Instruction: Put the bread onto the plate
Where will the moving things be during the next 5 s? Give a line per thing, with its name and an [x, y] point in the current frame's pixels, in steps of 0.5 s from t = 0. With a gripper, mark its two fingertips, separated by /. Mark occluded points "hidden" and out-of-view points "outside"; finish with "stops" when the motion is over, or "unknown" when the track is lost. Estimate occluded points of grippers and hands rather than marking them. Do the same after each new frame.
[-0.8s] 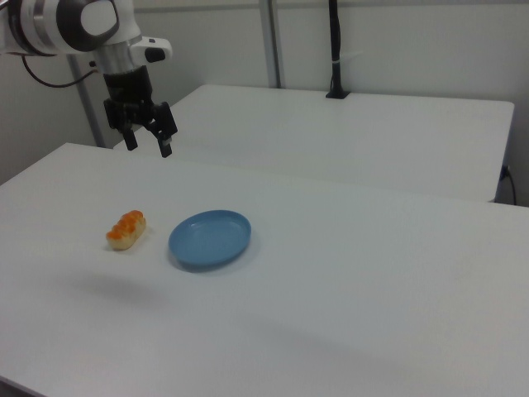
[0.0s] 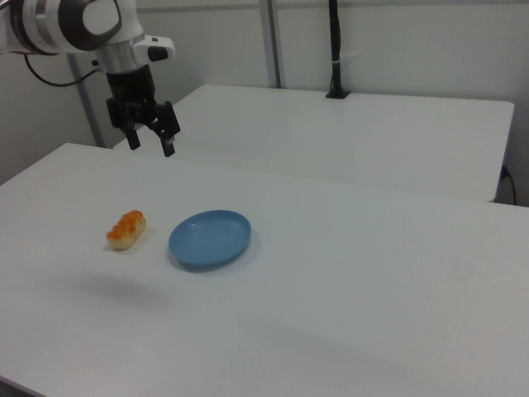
orange-topped bread loaf: [126, 230] [126, 230] [126, 230] [126, 230] [126, 230] [126, 230] [126, 230] [140, 223] [161, 213] [185, 220] [206, 232]
gripper: [171, 155]/[139, 149] [169, 155]/[137, 149] [167, 163]/[135, 156] [161, 178]/[129, 171] [154, 197]/[124, 192] [141, 217]/[114, 210] [137, 235]/[112, 230] [132, 235]/[125, 234] [159, 218]/[151, 217] [209, 227]/[199, 226] [220, 240]/[200, 238]

